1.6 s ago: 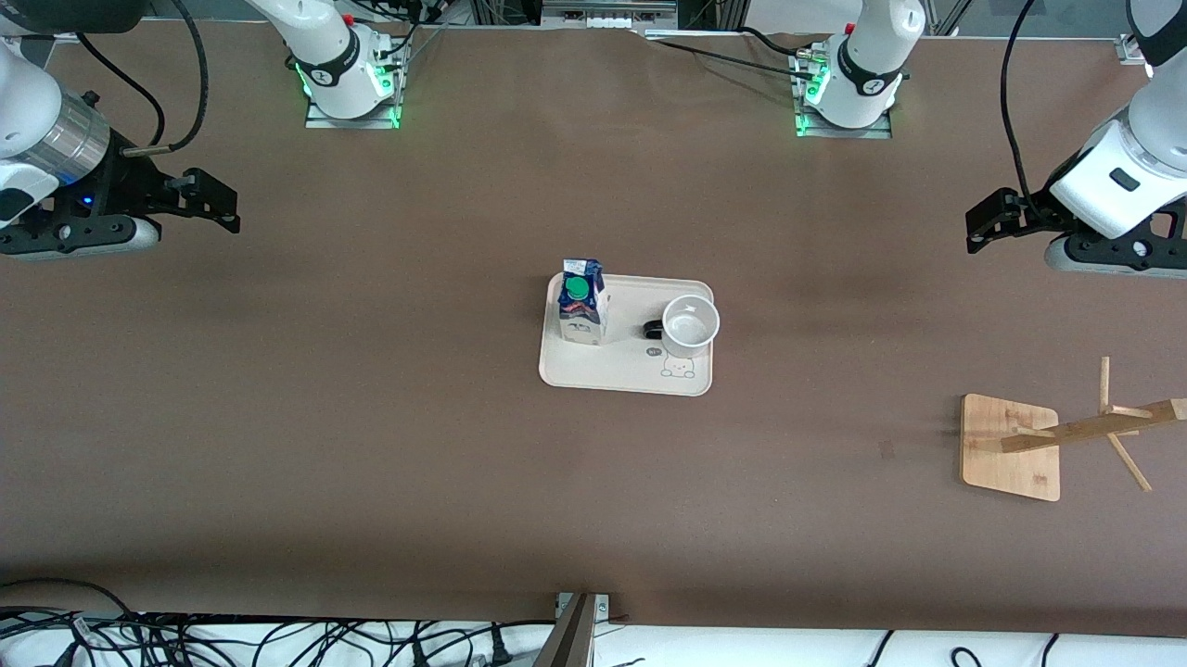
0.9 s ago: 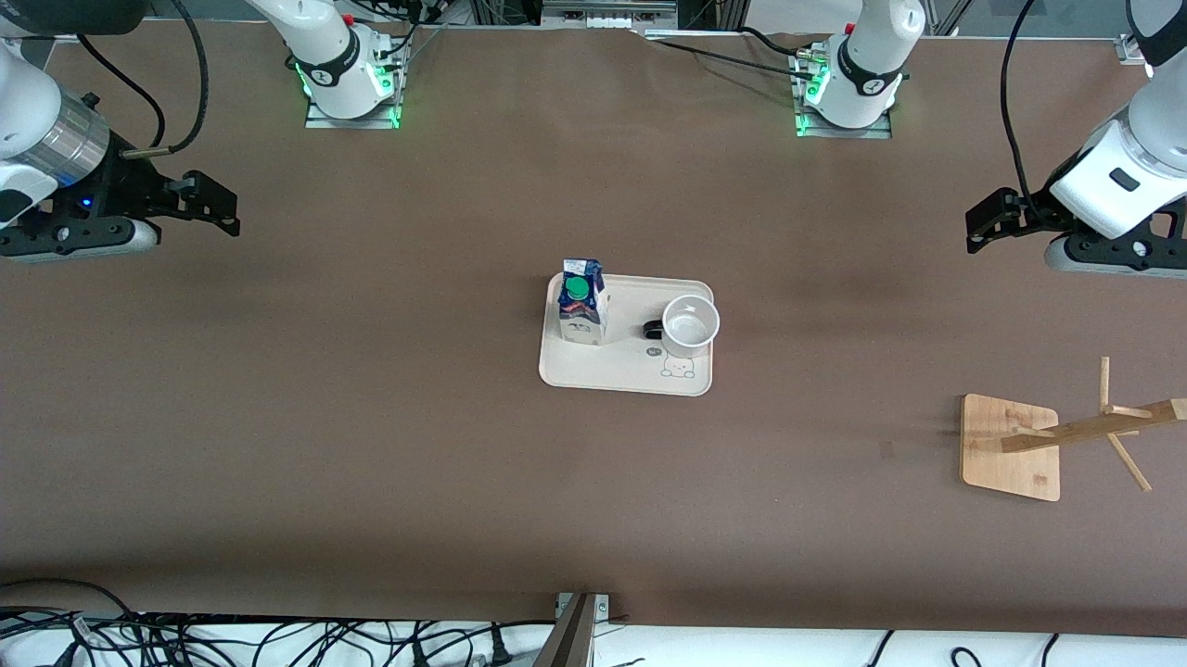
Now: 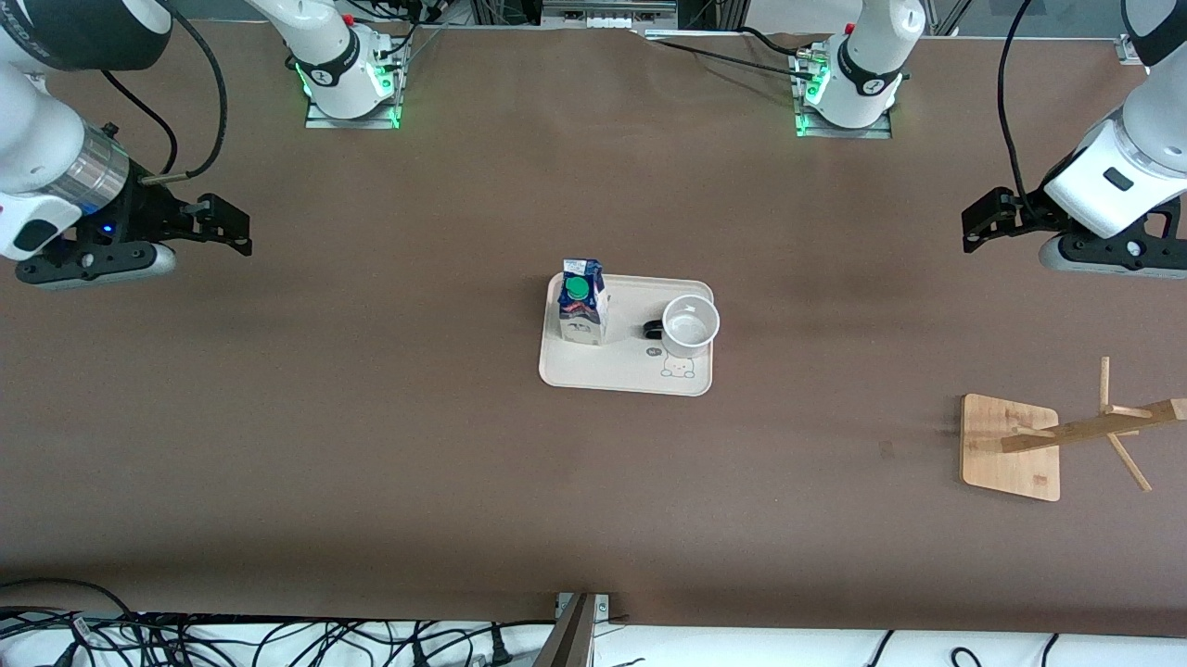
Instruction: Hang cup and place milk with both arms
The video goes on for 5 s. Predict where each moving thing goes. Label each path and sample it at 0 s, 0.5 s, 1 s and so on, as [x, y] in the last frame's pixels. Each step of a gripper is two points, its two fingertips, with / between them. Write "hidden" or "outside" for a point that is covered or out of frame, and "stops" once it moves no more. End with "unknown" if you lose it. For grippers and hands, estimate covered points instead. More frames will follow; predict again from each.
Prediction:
blue and white milk carton: [582, 302] [582, 302] [582, 302] [582, 302] [582, 302] [582, 302] [582, 302] [582, 302] [564, 301] [479, 321] [377, 342]
robot's left gripper: [968, 246]/[1045, 252] [967, 249]/[1043, 255] [965, 249]/[1041, 255] [962, 250]/[1039, 256] [963, 251]/[1040, 258] [963, 251]/[1040, 257] [962, 249]/[1039, 255] [960, 252]/[1037, 258] [937, 284]/[1010, 295] [857, 279]/[906, 323] [747, 276]/[783, 320]
robot's right gripper: [175, 259]/[246, 249] [277, 267]/[339, 253] [416, 267]/[476, 264] [511, 283]/[568, 285] [533, 283]/[588, 287] [548, 281]/[602, 285] [552, 282]/[603, 286] [564, 284]/[594, 286] [555, 277]/[585, 280] [457, 297]/[490, 297] [322, 332]/[354, 328]

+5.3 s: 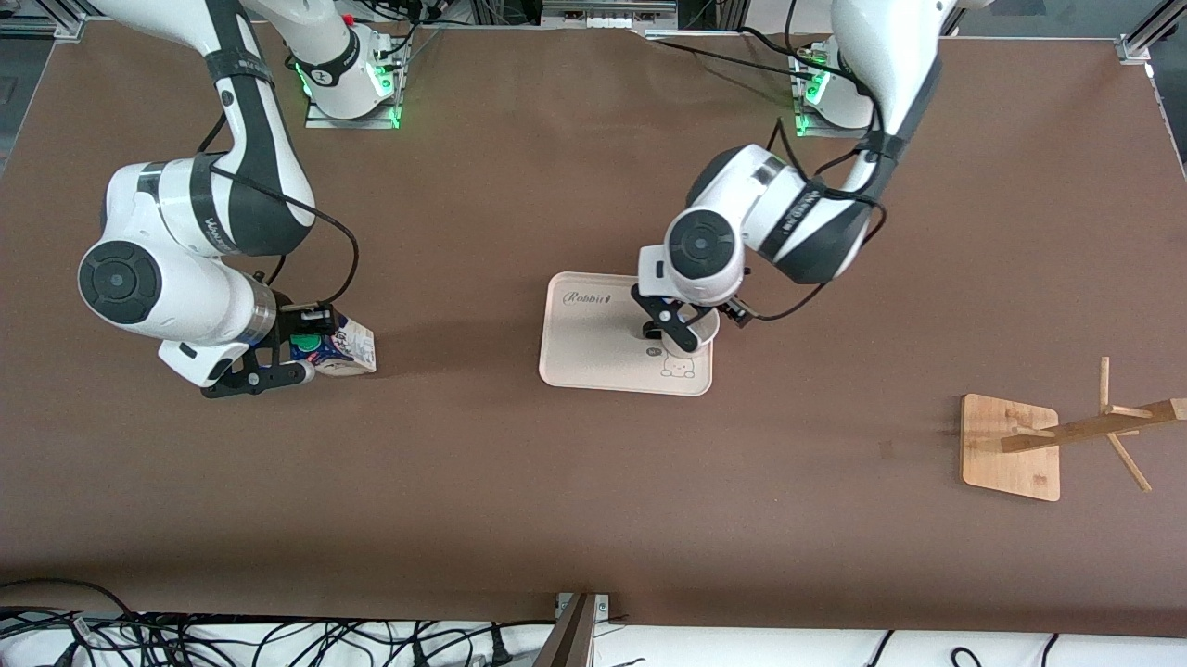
white smiley mug: [688, 326] [688, 327] [692, 331] [712, 332] [806, 331] [954, 340] [1000, 353] [1047, 365] [1087, 373] [1099, 399] [1093, 438]
robot's left gripper: [692, 273]/[730, 311] [672, 287]/[705, 318] [684, 302]/[690, 308] [681, 310]/[684, 313] [775, 300]/[780, 302] [959, 313]/[964, 313] [1019, 325]/[1024, 325] [1042, 346]/[1046, 346] [1072, 353]/[1076, 353] [1089, 354]/[1099, 352] [1074, 323]/[1125, 322]
robot's right gripper: [296, 334]/[328, 329] [282, 345]/[312, 339] [268, 348]/[321, 338] [228, 336]/[290, 324] [178, 273]/[245, 258] [177, 242]/[247, 226] [152, 245]/[224, 231] [116, 240]/[192, 229] stops

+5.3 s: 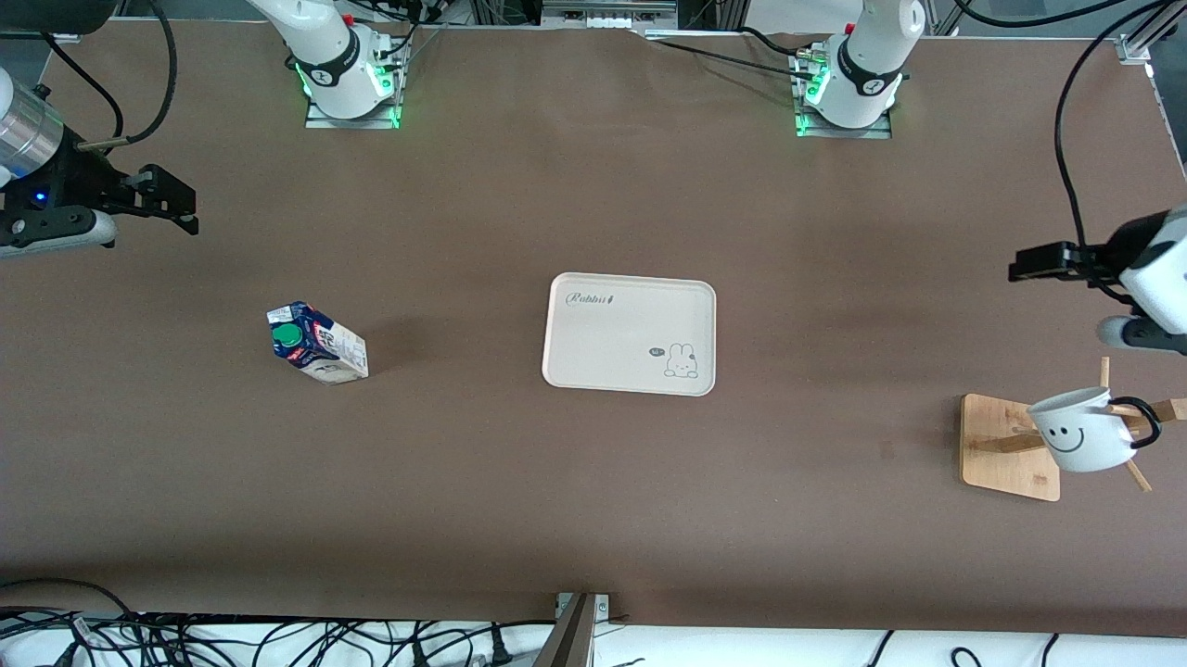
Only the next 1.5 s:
robot's left gripper: [1015, 274]/[1087, 280] [989, 264]/[1066, 273] [990, 245]/[1066, 250] [985, 250]/[1057, 256]

